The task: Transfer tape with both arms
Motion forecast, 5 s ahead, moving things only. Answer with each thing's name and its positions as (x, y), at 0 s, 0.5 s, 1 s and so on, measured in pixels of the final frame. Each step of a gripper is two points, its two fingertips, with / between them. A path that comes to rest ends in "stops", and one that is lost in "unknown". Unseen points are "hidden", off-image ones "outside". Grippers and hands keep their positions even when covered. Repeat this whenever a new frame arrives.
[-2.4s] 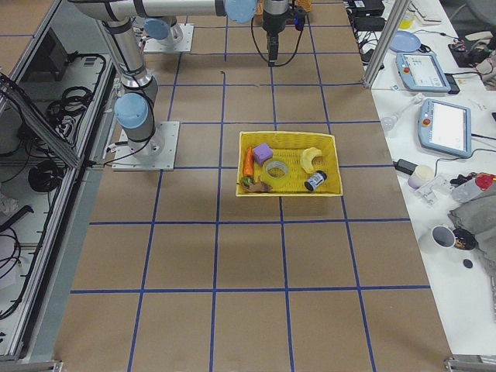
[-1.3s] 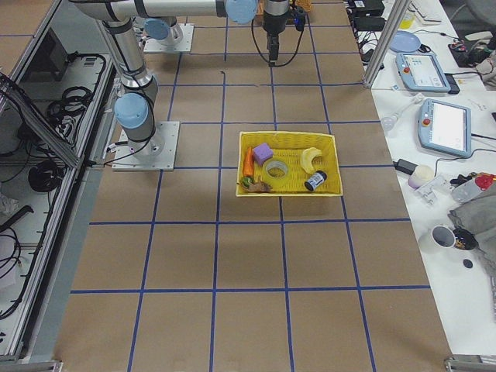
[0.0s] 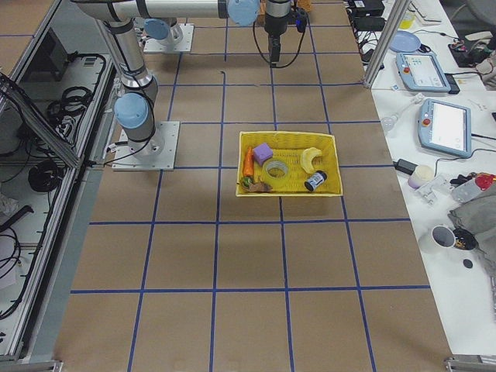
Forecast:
robot's right gripper: (272, 51)/(273, 67) (272, 52)/(273, 68) (272, 52)/(273, 68) (272, 52)/(273, 68) (272, 53)/(273, 69) (273, 53)/(274, 69) (276, 57)/(278, 73) (280, 71)/(285, 89) (282, 116)/(291, 135) (284, 161)/(295, 178) (280, 172)/(289, 186)

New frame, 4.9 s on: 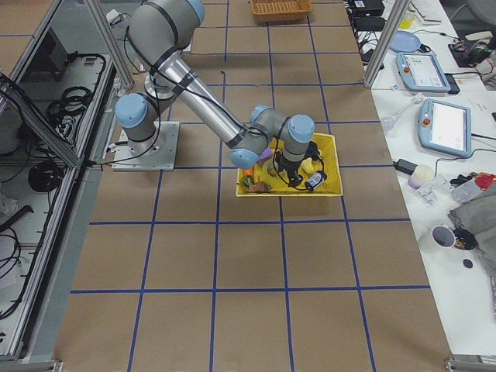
yellow tape roll: (276, 172) (285, 158) (293, 145) (302, 131) (302, 112) (301, 92) (301, 80) stops
robot's left gripper: outside outside outside outside outside outside outside outside outside outside (286, 4)/(286, 12)
robot's right gripper: (280, 170)/(290, 186) (281, 178)/(285, 183) (291, 171)/(294, 175) (309, 140)/(312, 144) (311, 107)/(313, 110) (307, 86)/(308, 90) (304, 83)/(305, 86) (303, 82)/(305, 88) (304, 67)/(309, 81) (303, 55)/(306, 70) (287, 49)/(289, 66)

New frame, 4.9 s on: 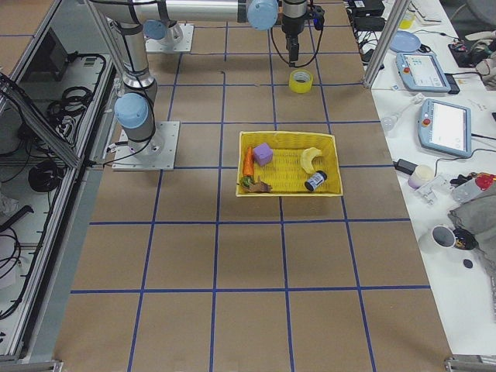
yellow tape roll: (301, 81) (301, 81) (301, 81) (300, 81) (298, 80) (297, 79) hidden hidden hidden hidden (274, 4)
robot's left gripper: outside/(282, 7) (299, 28)/(300, 35) (305, 52)/(306, 59) (306, 64)/(308, 71) (303, 69)/(304, 77) (298, 74)/(298, 77) (298, 63)/(298, 65) (299, 28)/(299, 30) outside/(290, 1) outside outside/(279, 2)
robot's right gripper: (291, 50)/(293, 66) (282, 47)/(284, 63) stops

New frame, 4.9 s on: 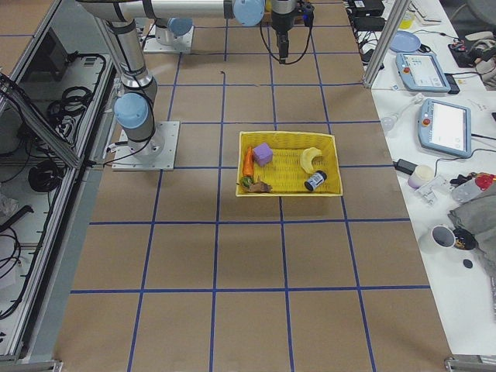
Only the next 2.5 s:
robot's left gripper: outside/(278, 2) outside outside outside outside outside

